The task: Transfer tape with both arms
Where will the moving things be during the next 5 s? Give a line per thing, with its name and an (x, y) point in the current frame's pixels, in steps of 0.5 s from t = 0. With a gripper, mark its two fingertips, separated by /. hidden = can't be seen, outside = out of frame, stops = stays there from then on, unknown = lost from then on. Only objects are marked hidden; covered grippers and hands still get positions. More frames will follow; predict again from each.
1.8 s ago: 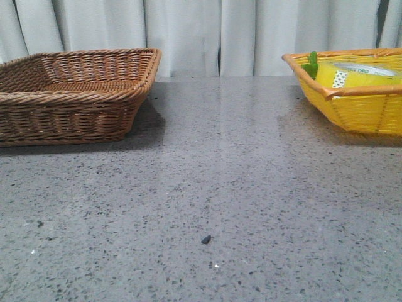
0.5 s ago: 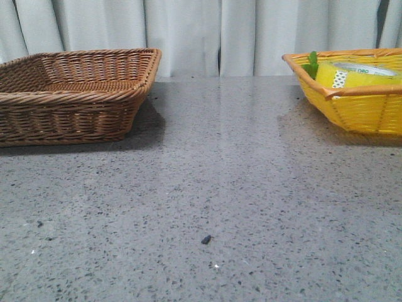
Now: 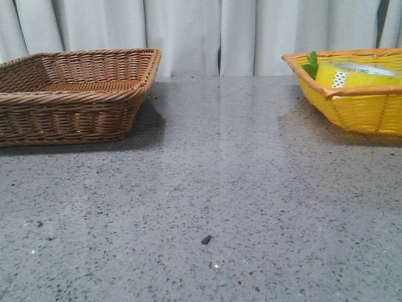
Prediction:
yellow tape roll: (359, 82) (359, 82) (359, 82) (359, 82) (359, 82) (359, 82) (359, 79) (363, 2) (267, 52) (221, 91) (213, 103)
right gripper: outside outside outside outside outside outside (327, 83)/(372, 77) outside (192, 59)/(215, 52) outside outside

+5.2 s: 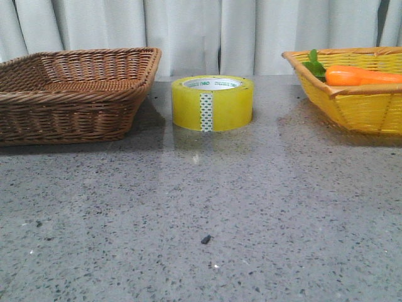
yellow tape roll: (212, 103) (210, 104) (208, 104) hidden hidden (73, 86) stops

